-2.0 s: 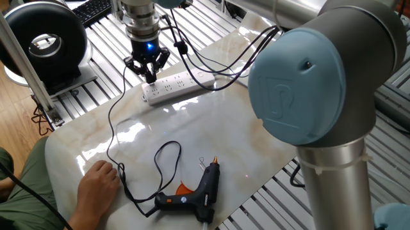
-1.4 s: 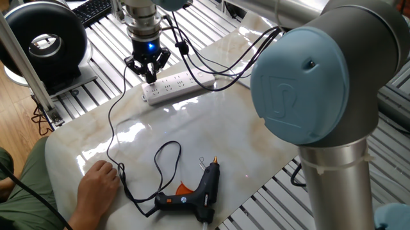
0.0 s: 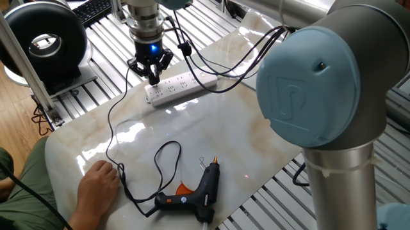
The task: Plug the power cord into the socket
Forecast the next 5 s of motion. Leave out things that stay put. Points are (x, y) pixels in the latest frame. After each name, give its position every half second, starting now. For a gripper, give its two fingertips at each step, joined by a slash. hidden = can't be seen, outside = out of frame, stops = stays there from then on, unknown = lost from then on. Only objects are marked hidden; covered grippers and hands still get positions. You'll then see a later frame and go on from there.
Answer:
gripper: (153, 81)/(153, 81) (153, 83)/(153, 83) (153, 84)/(153, 84) (154, 83)/(154, 83) (154, 82)/(154, 82) (153, 83)/(154, 83) (154, 85)/(154, 85) (154, 85)/(158, 83) (155, 85)/(162, 82) stops

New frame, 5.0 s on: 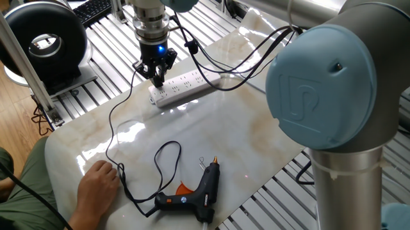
gripper: (153, 84)/(161, 81) (153, 83)/(161, 79) (155, 82)/(161, 79) (158, 80)/(158, 80) (156, 82)/(156, 81) (153, 85)/(161, 81) (153, 87)/(163, 82) (151, 86)/(160, 82) (154, 84)/(162, 80) (161, 83)/(167, 79) (162, 82)/(167, 79)

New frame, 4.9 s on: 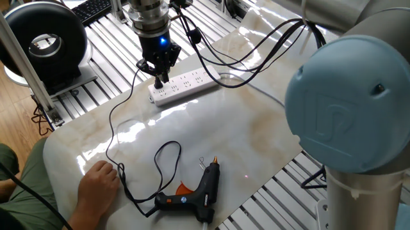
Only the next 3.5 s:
gripper: (163, 82)/(167, 80) (155, 81)/(160, 78) (160, 81)/(165, 78) (177, 84)/(181, 82) (184, 84)/(188, 81) (203, 70)/(207, 67) (220, 65)/(224, 63) (223, 67)/(226, 65)

